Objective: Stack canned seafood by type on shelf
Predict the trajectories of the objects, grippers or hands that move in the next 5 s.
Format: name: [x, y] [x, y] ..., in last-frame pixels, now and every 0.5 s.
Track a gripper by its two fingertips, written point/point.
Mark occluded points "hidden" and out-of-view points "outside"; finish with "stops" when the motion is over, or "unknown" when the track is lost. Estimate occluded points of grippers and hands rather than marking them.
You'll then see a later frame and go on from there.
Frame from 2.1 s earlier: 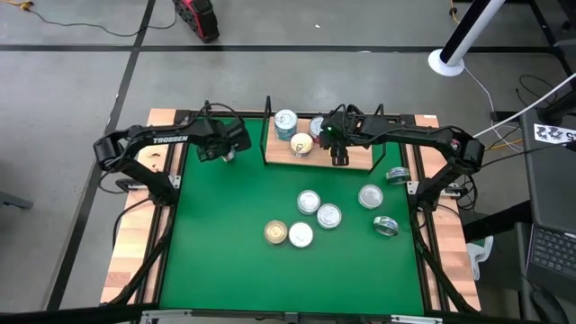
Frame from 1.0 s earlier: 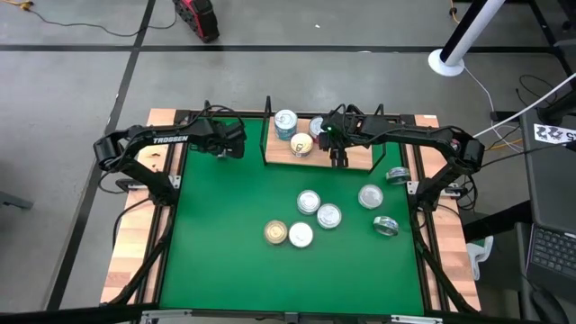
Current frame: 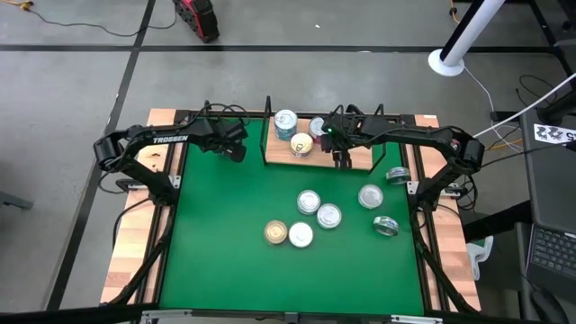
gold pull-tab can with pale label: hidden [238, 151] [240, 151] [243, 148] [245, 146] [244, 148] [246, 144] [252, 139] [284, 153] [300, 154] [301, 147]
robot's left gripper: [219, 143]/[229, 148] [227, 157]/[236, 164] [233, 154]/[241, 162] [235, 150]/[242, 159] [239, 143]/[247, 152] [239, 150]/[246, 158] [242, 144]/[248, 152] [243, 136]/[249, 145] [287, 155]/[290, 167] [299, 151]/[299, 161] [296, 139]/[298, 149]
robot's right gripper: [333, 153]/[333, 138] [334, 153]/[333, 139] [334, 153]/[333, 139] [334, 153]/[333, 139] [334, 153]/[333, 139] [334, 153]/[333, 139] [336, 154]/[335, 140] [344, 153]/[344, 138] [348, 161]/[348, 146] [338, 171]/[336, 157] [325, 169]/[322, 155]

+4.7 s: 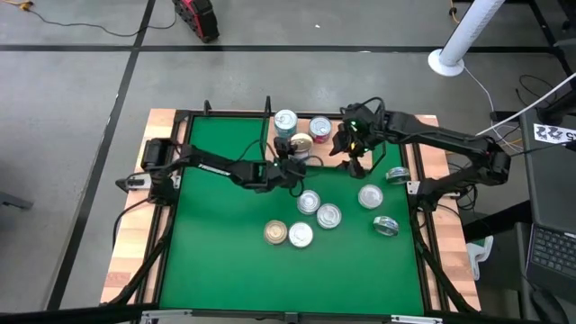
robot's left gripper: [298, 146]/[299, 155] [297, 138]/[299, 148] [299, 138]/[301, 149] [302, 140]/[304, 155] [304, 138]/[307, 153] [305, 152]/[310, 169] [308, 188]/[309, 206] [307, 206]/[306, 223] [304, 229]/[299, 246] [299, 244]/[293, 259] [295, 237]/[292, 246]
robot's right gripper: [333, 170]/[331, 156] [320, 167]/[318, 152] [318, 164]/[316, 150] [319, 164]/[317, 150] [319, 164]/[317, 150] [324, 169]/[322, 155] [325, 195]/[320, 180] [335, 217]/[329, 201] [333, 231]/[327, 215] [326, 229]/[320, 213] [325, 229]/[320, 213]

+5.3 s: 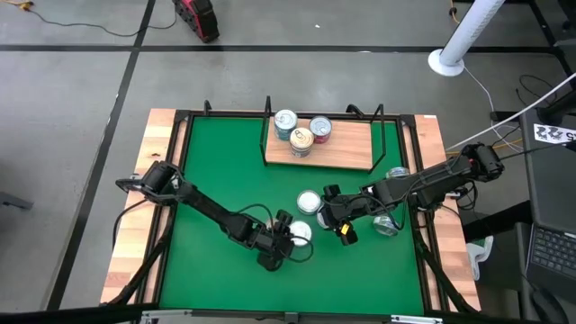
red can with silver lid: [300, 233] [296, 227] [299, 220] [303, 215] [305, 208] [307, 202] [309, 200] [310, 201] [311, 202] [313, 201] [322, 188]
silver can: [309, 202] [309, 202] [310, 198] [312, 194] [314, 190] stops
robot's left gripper: [293, 236]/[290, 242] [293, 239]/[293, 239] [300, 232]/[300, 232] [305, 223]/[305, 223] [307, 216]/[307, 216] [312, 212]/[312, 212] [316, 211]/[316, 211] [316, 213]/[316, 213] [315, 211]/[316, 215] [303, 200]/[304, 208] [290, 193]/[290, 200]
robot's right gripper: [325, 229]/[320, 213] [323, 233]/[317, 217] [321, 227]/[316, 211] [321, 221]/[316, 204] [319, 217]/[316, 202] [321, 216]/[318, 201] [321, 214]/[318, 201] [319, 212]/[317, 202] [319, 213]/[317, 205] [316, 211]/[315, 204] [330, 196]/[328, 189]

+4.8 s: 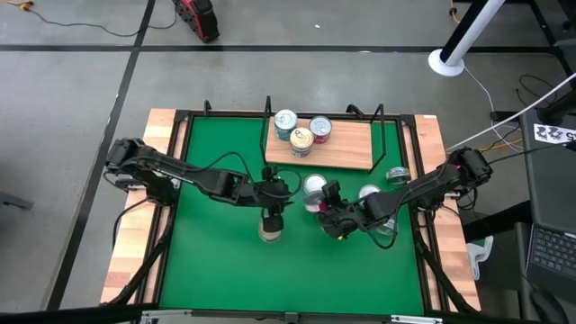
red can with silver lid: [315, 200] [332, 171] [329, 138] [321, 124] stops
robot's right gripper: [323, 206]/[321, 198] [338, 176]/[337, 169] [333, 144]/[334, 136] [327, 128]/[328, 120] [325, 124]/[326, 116] [327, 123]/[327, 116] [326, 124]/[327, 116] [327, 127]/[328, 112] [332, 131]/[332, 116] [338, 127]/[339, 112] [347, 145]/[351, 128]

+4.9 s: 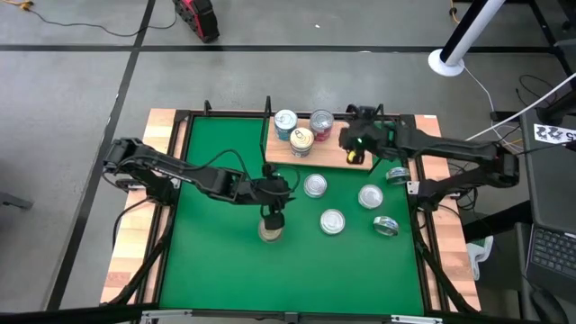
silver can with green label: [332, 221] [332, 221] [332, 221] [332, 221] [332, 221] [331, 219] [330, 217] [332, 215] [329, 212] [324, 210] [321, 209]
robot's left gripper: [295, 193]/[296, 198] [314, 199]/[314, 205] [314, 201]/[313, 206] [322, 221]/[321, 226] [322, 223]/[321, 228] [322, 223]/[321, 228] [322, 223]/[321, 228] [322, 223]/[321, 228] [323, 222]/[321, 229] [324, 219]/[320, 232] [320, 215]/[315, 227]
robot's right gripper: [346, 136]/[350, 120] [351, 188]/[352, 171] [344, 208]/[342, 191] [347, 221]/[346, 205] [347, 237]/[342, 221] [344, 234]/[339, 219] [341, 227]/[339, 221] [337, 226]/[337, 226] [335, 227]/[335, 227] [329, 220]/[329, 220] [322, 215]/[322, 215]

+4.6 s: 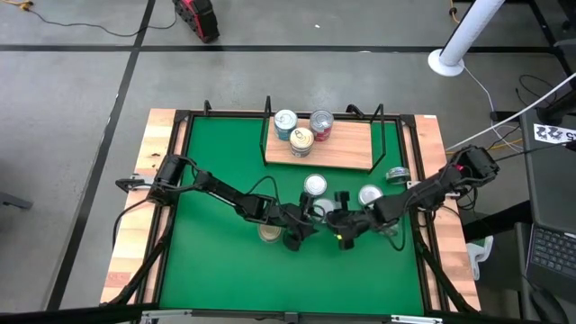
silver can with green label: [323, 210] [321, 209] [318, 209] [316, 209] [316, 211] [320, 210] [332, 195] [331, 162] [332, 160] [347, 159] [338, 154]
robot's left gripper: [323, 218]/[319, 231] [318, 212]/[314, 223] [317, 210]/[312, 221] [315, 208]/[311, 217] [314, 211]/[311, 218] [320, 214]/[318, 221] [331, 193]/[330, 201] [328, 161]/[328, 169] [330, 160]/[330, 168] [344, 158]/[344, 166] [333, 152]/[332, 160]
robot's right gripper: [326, 219]/[326, 219] [321, 214]/[321, 214] [319, 215]/[319, 215] [316, 215]/[316, 215] [316, 221]/[317, 217] [332, 219]/[333, 208] [349, 202]/[350, 191] stops

